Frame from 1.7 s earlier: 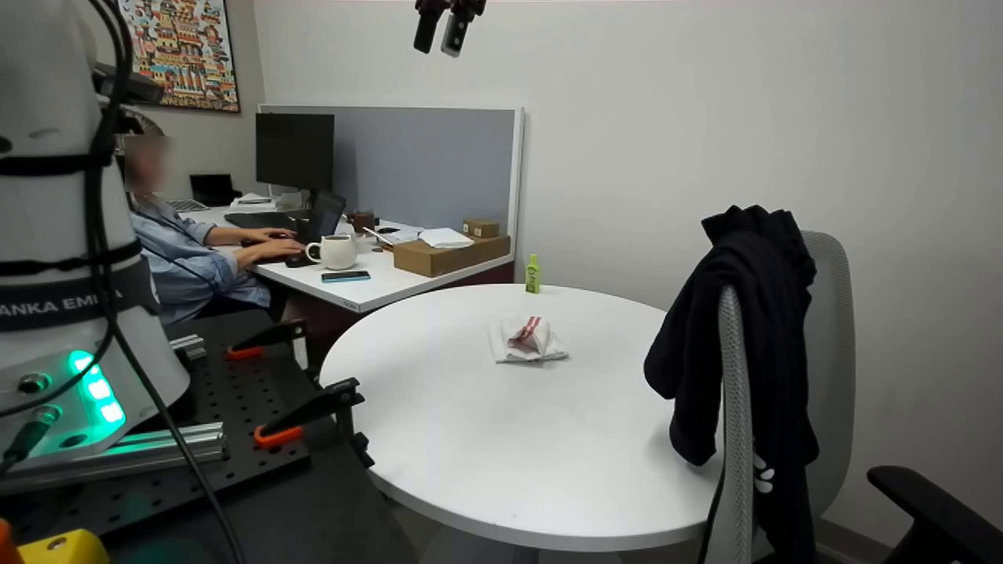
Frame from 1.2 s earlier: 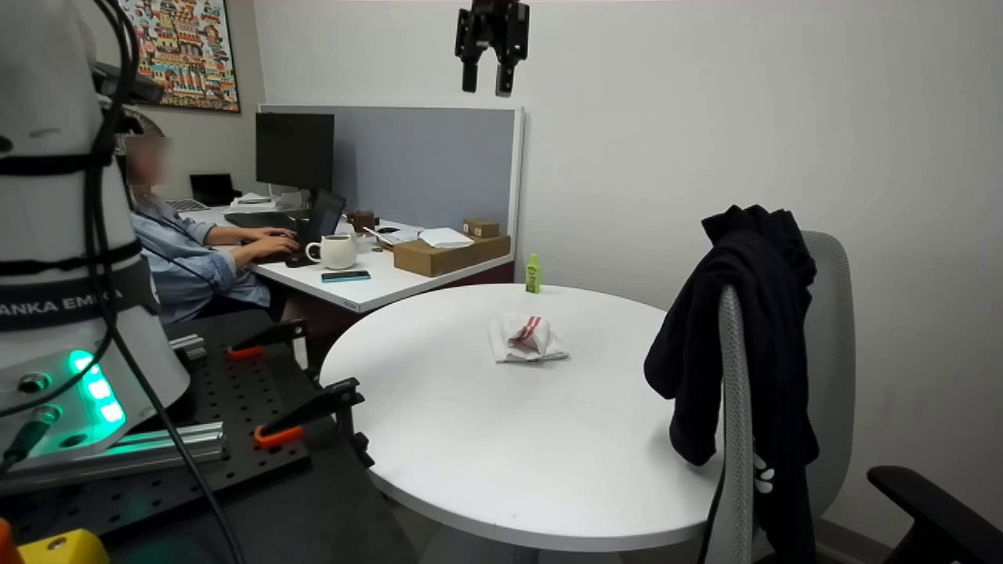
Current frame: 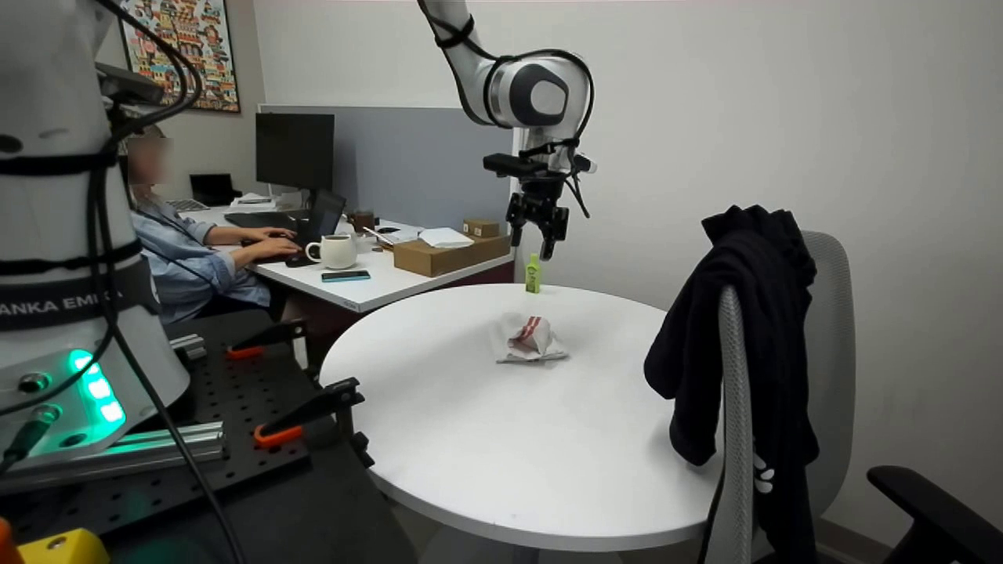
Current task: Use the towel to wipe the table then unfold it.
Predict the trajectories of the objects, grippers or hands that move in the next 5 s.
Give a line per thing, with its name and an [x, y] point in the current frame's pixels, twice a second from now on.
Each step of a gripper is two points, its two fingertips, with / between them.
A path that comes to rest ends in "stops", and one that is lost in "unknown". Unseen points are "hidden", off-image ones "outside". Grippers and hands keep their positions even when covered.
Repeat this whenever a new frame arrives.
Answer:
white towel with red stripes: [528, 340] [528, 340] [528, 340] [528, 340] [528, 340] [526, 340] [489, 345] [458, 369] [468, 386] [514, 377] [537, 365]
gripper: [544, 260]/[516, 248] [551, 295]/[522, 284] [554, 317]/[527, 304] [548, 346]/[522, 331] [541, 347]/[528, 340] [534, 343]/[530, 341] [497, 344]/[493, 341] [459, 365]/[455, 361] [483, 412]/[479, 408] [541, 392]/[537, 388] [536, 358]/[532, 355]

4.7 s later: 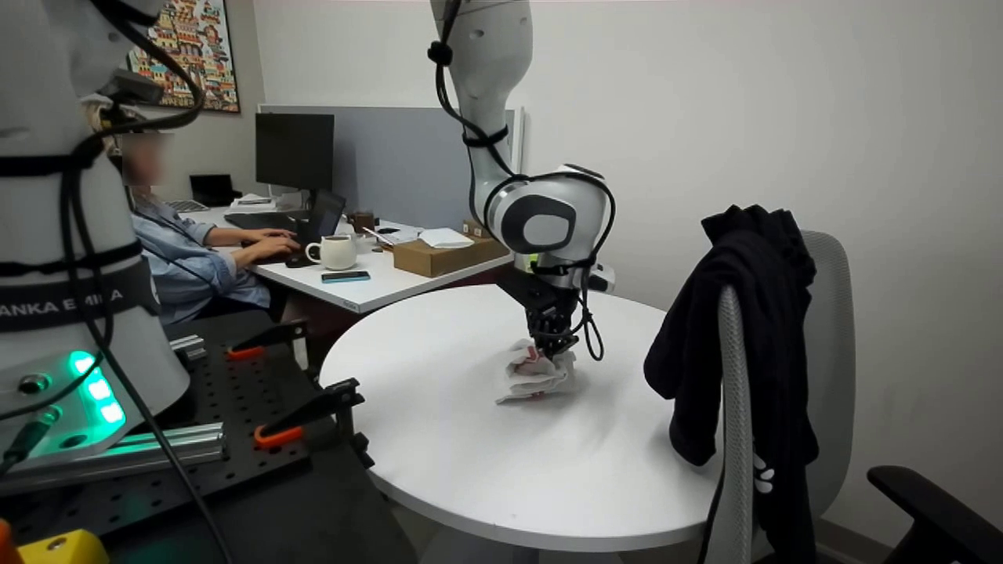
white towel with red stripes: [536, 373] [538, 359] [541, 345] [526, 365] [511, 385] [504, 391] [513, 372] [564, 383] [573, 400] [498, 410] [470, 401]
gripper: [544, 368]/[540, 364] [534, 356]/[531, 353] [547, 347]/[544, 344] [592, 379]/[588, 376] [572, 415]/[568, 411] [496, 390]/[491, 387] [512, 373]/[507, 370] [578, 372]/[573, 369] [613, 413]/[607, 410] [522, 415]/[516, 412] [478, 395]/[472, 394]

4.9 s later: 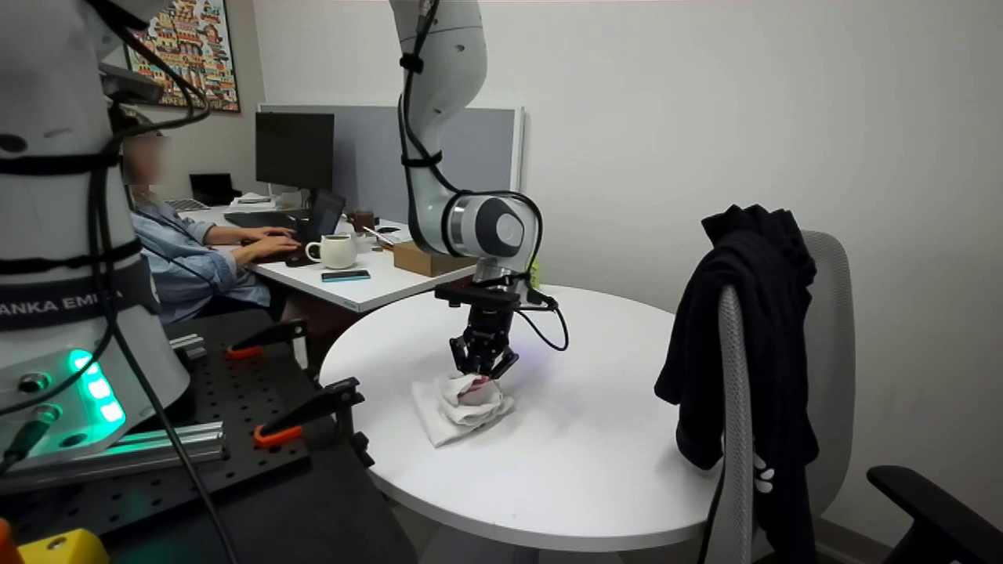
white towel with red stripes: [461, 407] [497, 384] [524, 367] [536, 361] [548, 354] stops
gripper: [477, 402]/[471, 400] [500, 375]/[495, 374] [552, 364]/[547, 363] [582, 367]/[567, 362] [580, 354]/[552, 342] [583, 327]/[553, 315] [553, 320]/[520, 307] [555, 320]/[516, 315] [554, 322]/[516, 326] [567, 332]/[528, 339] [559, 332]/[527, 341]

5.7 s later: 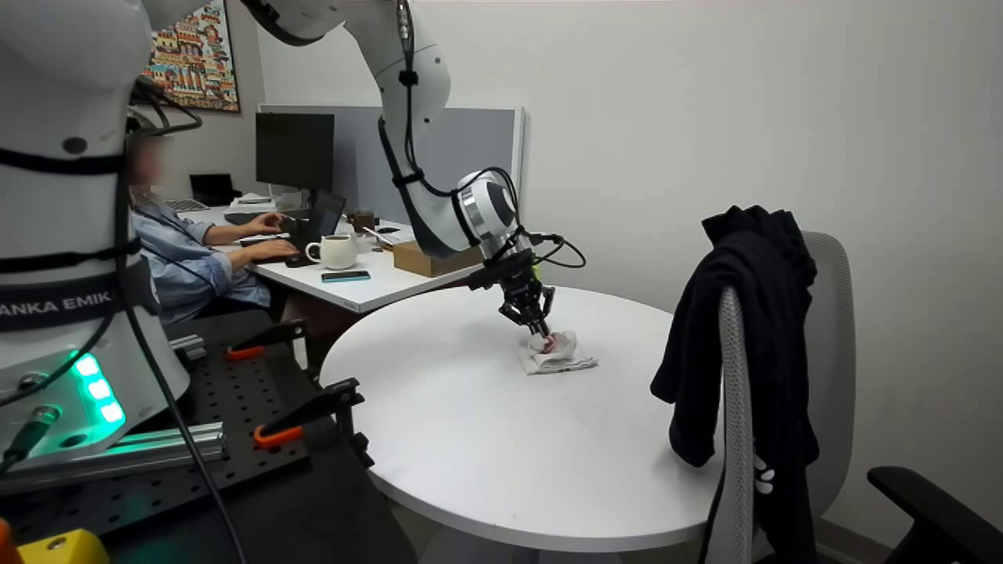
white towel with red stripes: [555, 351] [561, 335] [570, 310] [565, 244] [610, 188] [617, 190] [624, 191] [628, 193] [688, 222] [621, 277] [553, 331]
gripper: [544, 337]/[541, 338] [561, 300]/[558, 300] [576, 212]/[573, 213] [585, 112]/[582, 113] [613, 19]/[609, 21] outside [625, 3]/[622, 5] [668, 12]/[665, 14] [689, 8]/[686, 9] [600, 107]/[598, 107] [539, 170]/[537, 169]

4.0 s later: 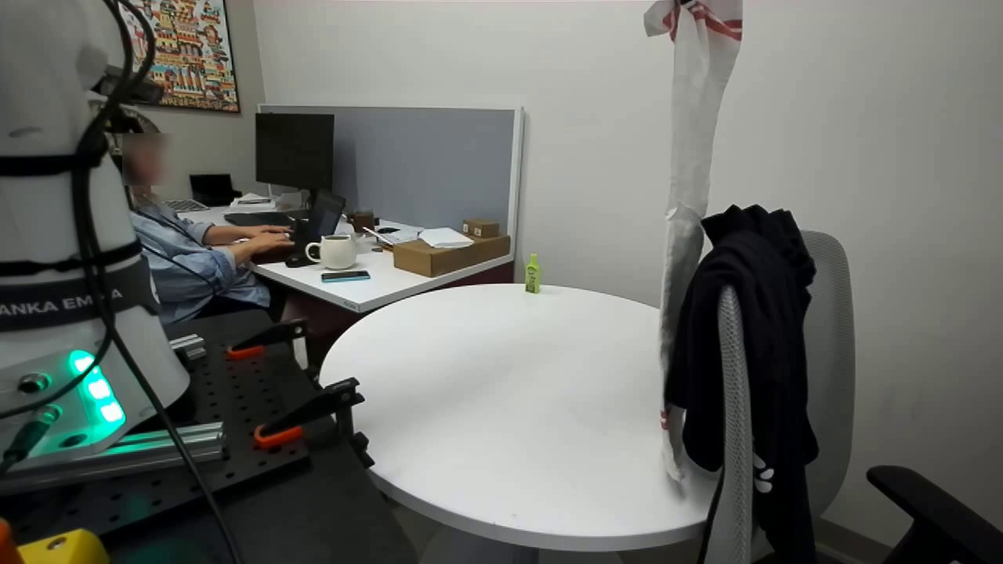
white towel with red stripes: [688, 222] [621, 277] [553, 331] [536, 350] [528, 361] [523, 366] [521, 368] stops
gripper: [689, 8]/[686, 9] [600, 107]/[598, 107] [539, 170]/[537, 169] [491, 205]/[489, 204] [464, 232]/[462, 231] [449, 250]/[447, 248] [437, 258]/[435, 255] [438, 260]/[428, 245] [444, 259]/[430, 238] [462, 268]/[448, 248] [495, 268]/[476, 251]

